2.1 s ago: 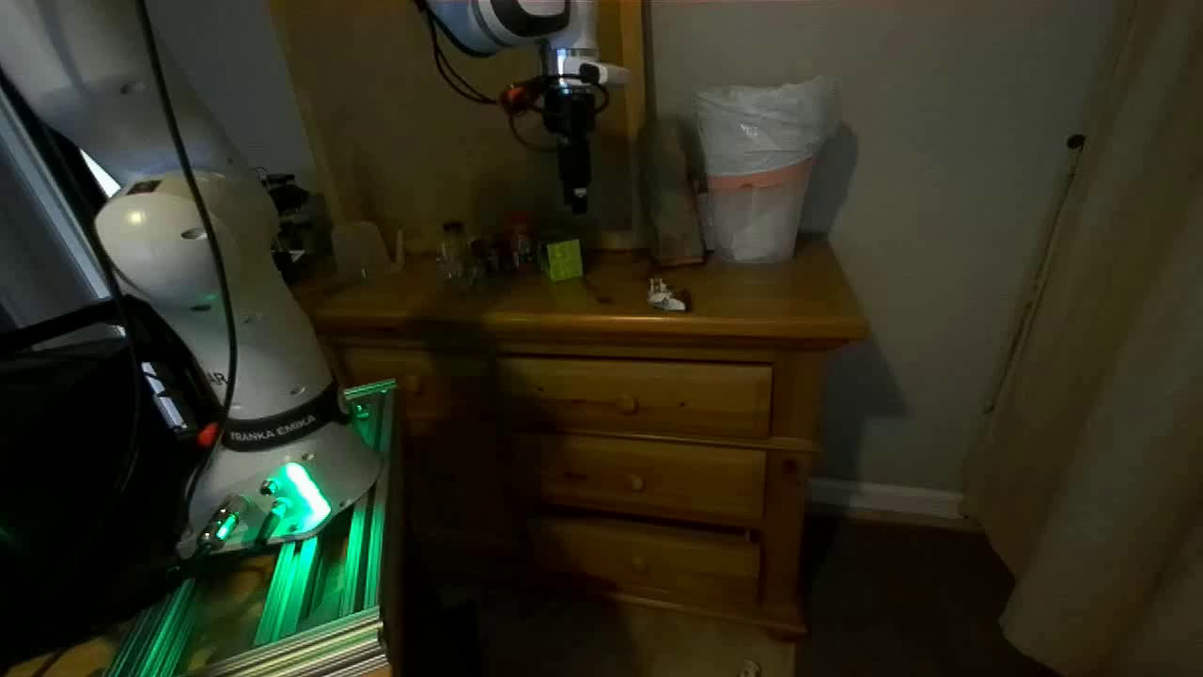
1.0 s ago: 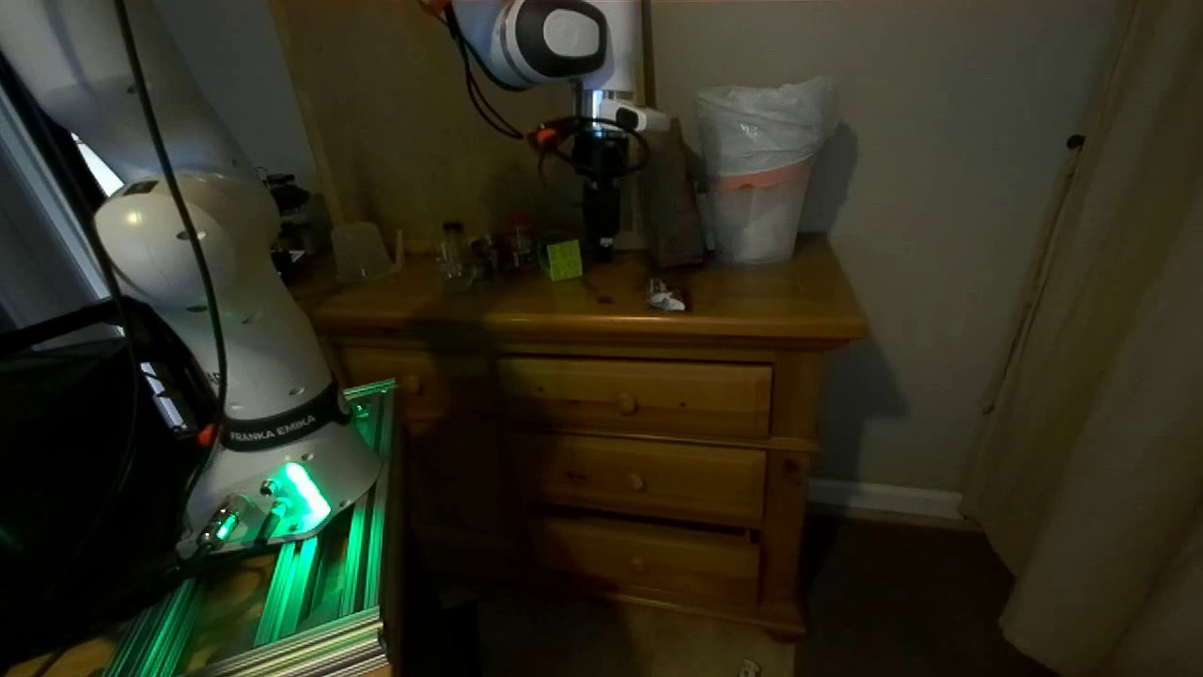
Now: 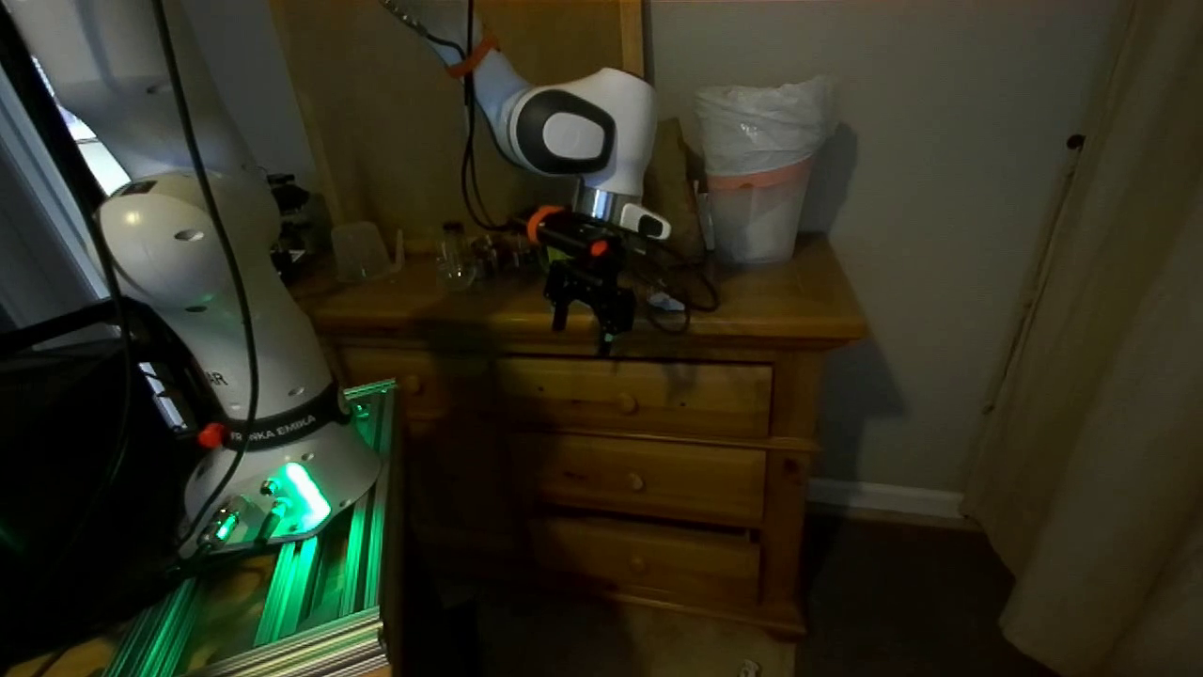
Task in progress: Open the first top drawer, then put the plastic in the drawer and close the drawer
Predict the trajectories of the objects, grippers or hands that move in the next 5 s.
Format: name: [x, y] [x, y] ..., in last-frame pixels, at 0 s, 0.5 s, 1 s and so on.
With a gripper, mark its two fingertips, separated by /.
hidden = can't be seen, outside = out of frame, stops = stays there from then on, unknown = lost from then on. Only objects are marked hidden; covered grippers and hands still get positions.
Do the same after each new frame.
gripper: [603, 354]/[562, 333] [611, 354]/[567, 333] [632, 361]/[582, 349] [640, 358]/[589, 349] [640, 388]/[589, 378] [643, 409]/[594, 392] [641, 408]/[597, 389] [641, 411]/[599, 392] [642, 410]/[602, 391] [636, 407]/[613, 397] [635, 407]/[614, 398]

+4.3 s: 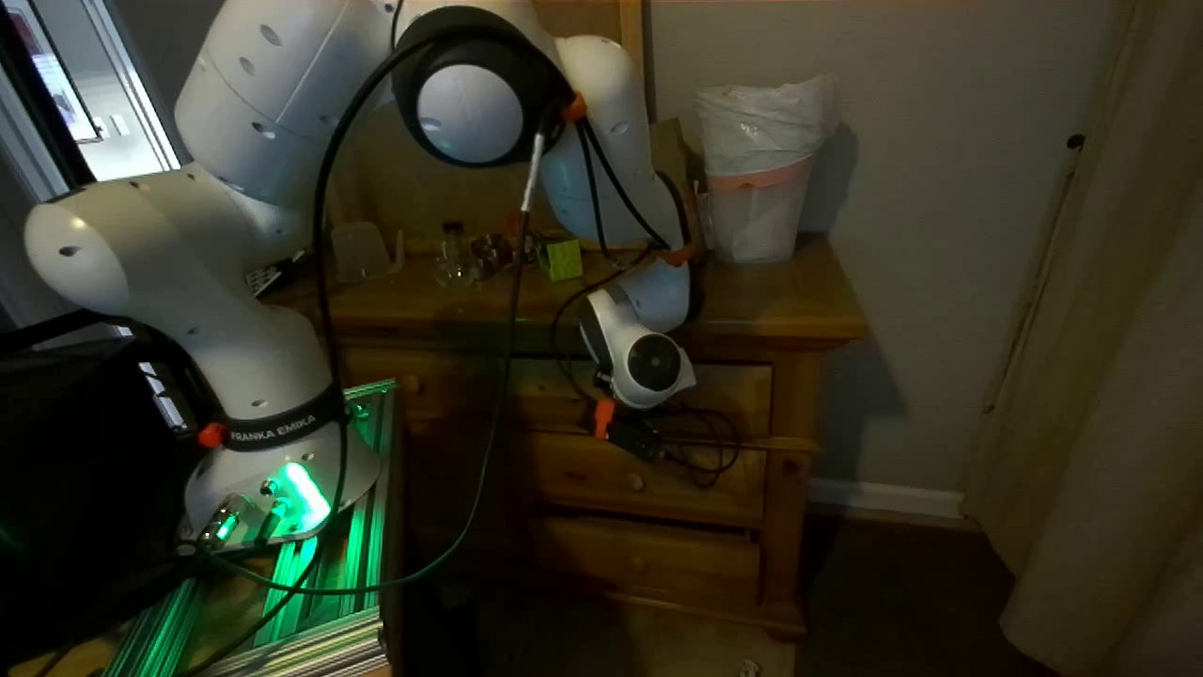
gripper: [641, 408]/[608, 393] [635, 407]/[614, 397] [635, 409]/[614, 399] [630, 425]/[608, 415] [629, 433]/[606, 422] [628, 434]/[606, 423] [629, 433]/[606, 423] [629, 432]/[606, 423] [629, 432]/[606, 423] [633, 436]/[606, 426] [660, 452]/[613, 439]

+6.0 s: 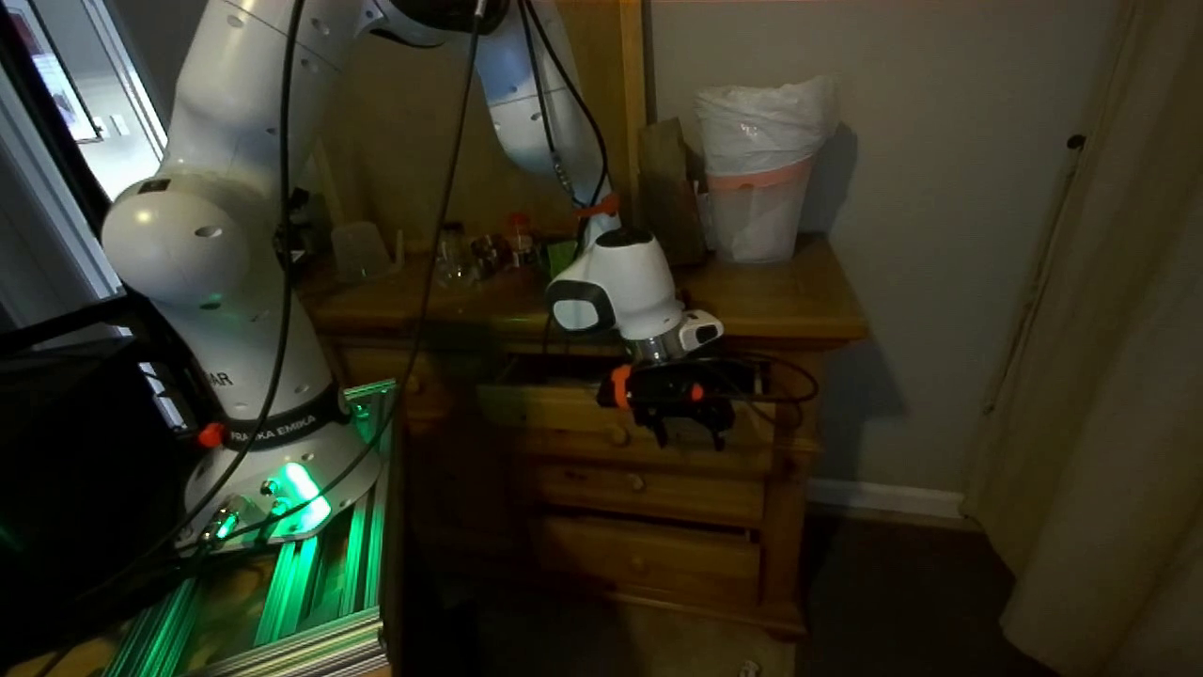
crumpled plastic wrapper: [667, 297] [667, 297] [667, 297] [667, 297] [667, 297] [667, 297] [669, 297] [676, 295] [688, 292] [685, 326] [666, 332]
gripper: [719, 445]/[667, 442] [728, 431]/[675, 434] [737, 374]/[681, 392] [711, 321]/[656, 333] [683, 296]/[631, 304] [684, 283]/[633, 292] [682, 304]/[648, 308] [682, 300]/[672, 302] [699, 298]/[688, 302] [699, 337]/[687, 343] [686, 338]/[676, 344]

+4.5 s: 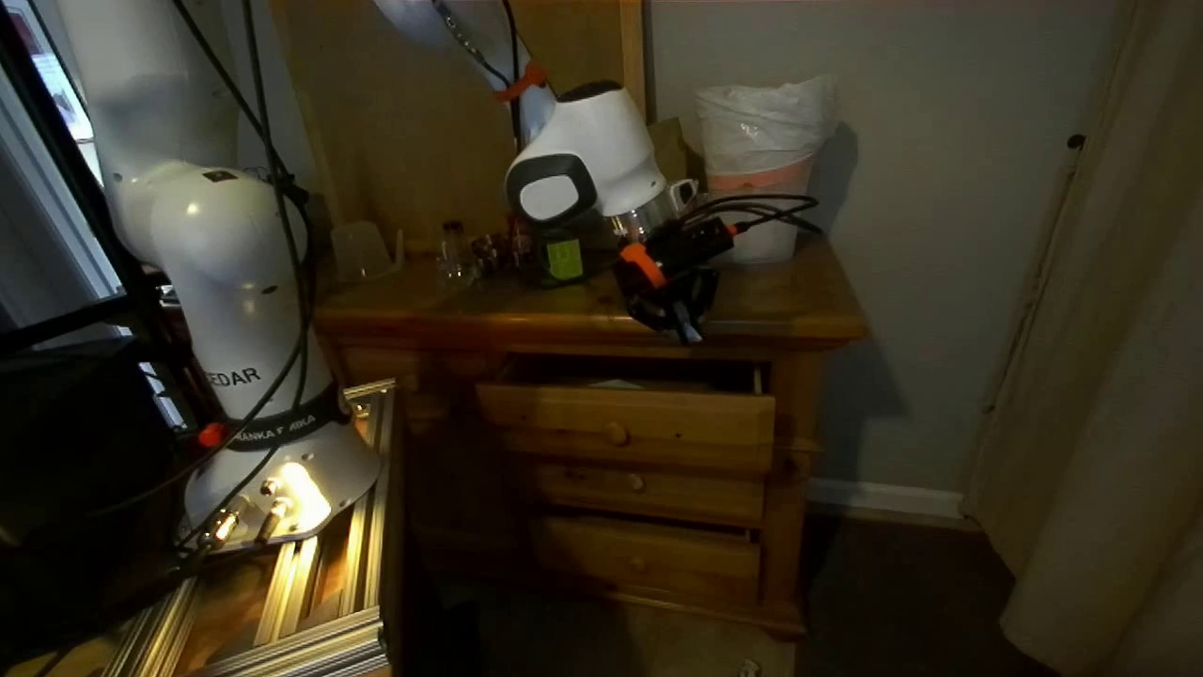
crumpled plastic wrapper: [686, 325] [667, 332] [648, 338] [630, 344] hidden hidden hidden hidden hidden hidden hidden
gripper: [699, 335]/[687, 340] [689, 339]/[678, 345] [663, 343]/[653, 349] [643, 350]/[634, 355] [648, 342]/[619, 357] [664, 336]/[616, 359] [685, 365]/[627, 380] [656, 391]/[602, 391] [663, 409]/[628, 407] [658, 413]/[652, 412] [656, 411]/[656, 410]

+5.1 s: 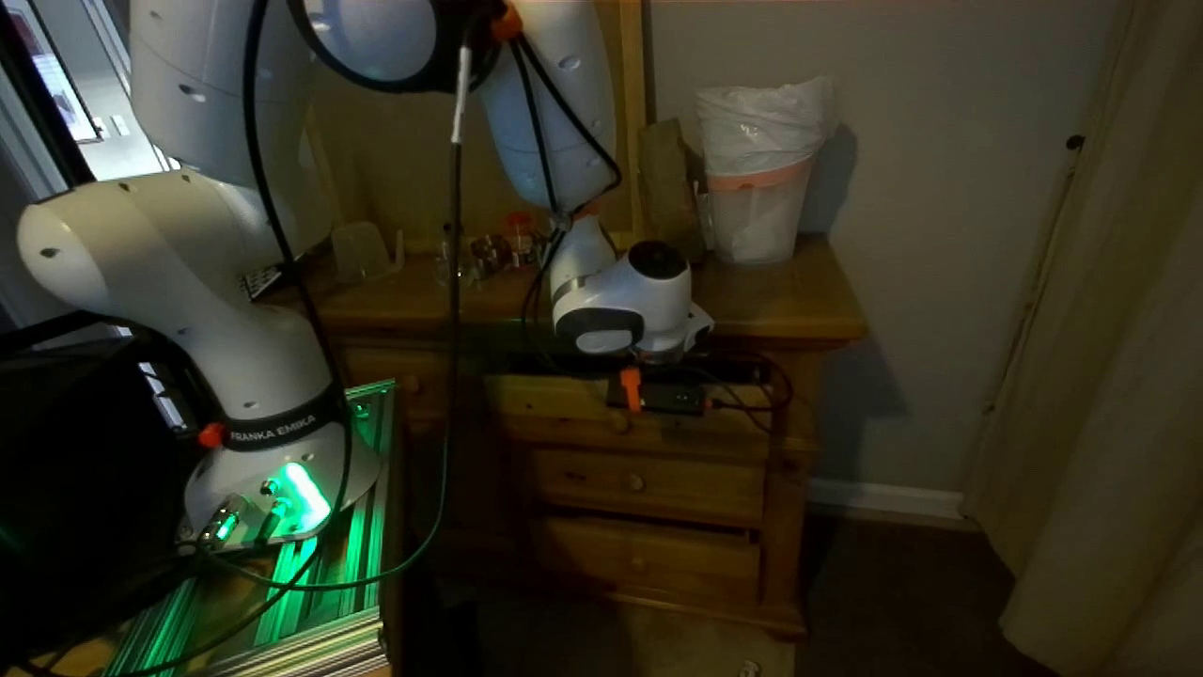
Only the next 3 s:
gripper: [655, 408]/[654, 408] [650, 394]/[649, 394] [662, 389]/[651, 388] [690, 370]/[651, 369] [668, 353]/[614, 349] [636, 337]/[582, 327] [645, 317]/[589, 309]

